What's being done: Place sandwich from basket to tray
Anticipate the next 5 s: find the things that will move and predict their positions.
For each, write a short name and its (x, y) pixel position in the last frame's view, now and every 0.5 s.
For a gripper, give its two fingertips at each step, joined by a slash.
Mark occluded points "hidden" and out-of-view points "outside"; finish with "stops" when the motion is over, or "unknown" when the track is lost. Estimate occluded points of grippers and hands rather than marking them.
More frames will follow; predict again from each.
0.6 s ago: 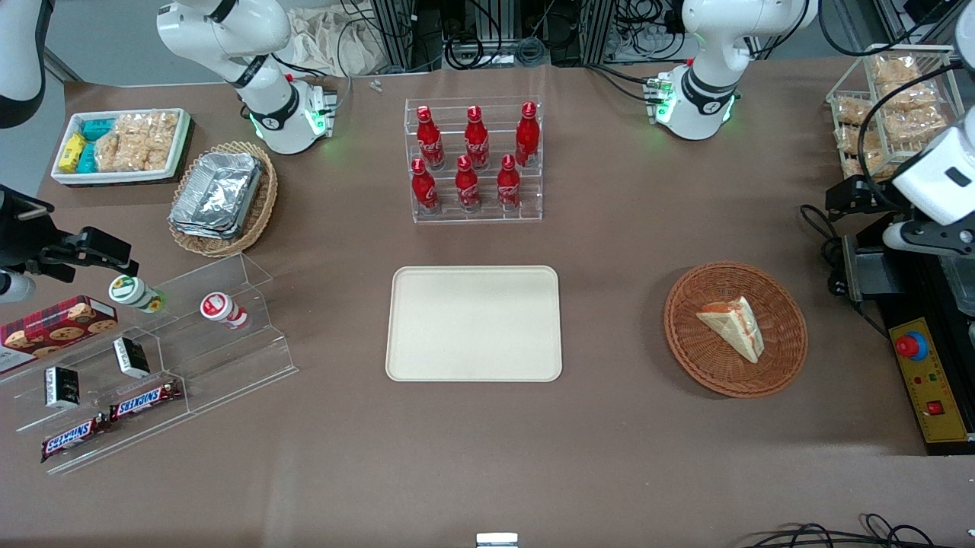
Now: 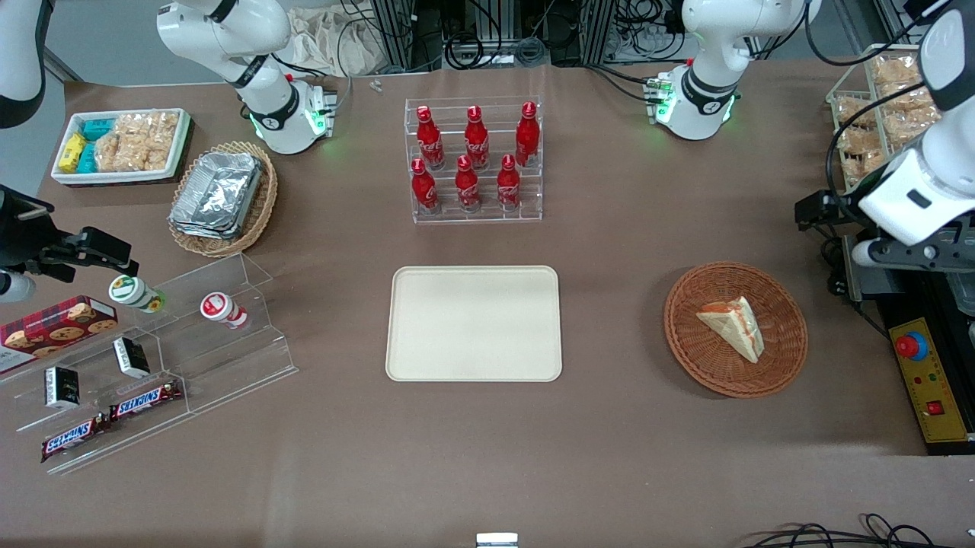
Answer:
triangular sandwich: (734, 326) (734, 326) (734, 326) (734, 326) (734, 326) (734, 326) (734, 326) (742, 328) (707, 306) (663, 278) (597, 272)
gripper: (799, 234)/(863, 237) (779, 283)/(831, 271) (755, 316)/(792, 290) (738, 334)/(770, 307) (732, 340)/(760, 312) (728, 338)/(756, 310) (728, 336)/(745, 317) (738, 335)/(745, 325) (782, 288)/(789, 281) (731, 239)/(743, 234) (596, 264)/(607, 263)

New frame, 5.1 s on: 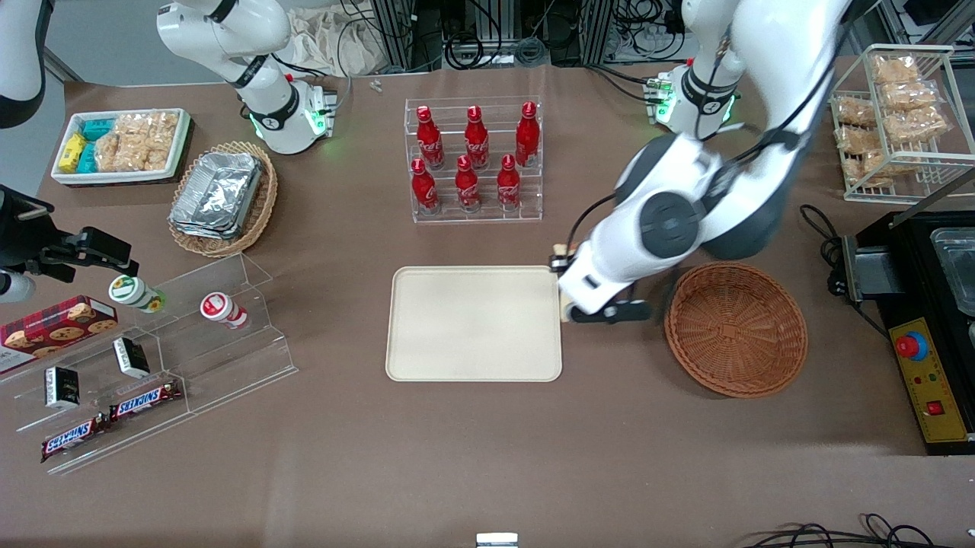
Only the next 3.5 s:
triangular sandwich: (565, 285) hidden hidden hidden hidden (538, 317) stops
gripper: (571, 274)/(581, 274) (535, 307)/(544, 307) (538, 312)/(545, 312) (524, 309)/(554, 309) (522, 318)/(564, 318) (585, 324)/(636, 316) (682, 313)/(737, 302) (762, 262)/(824, 260)

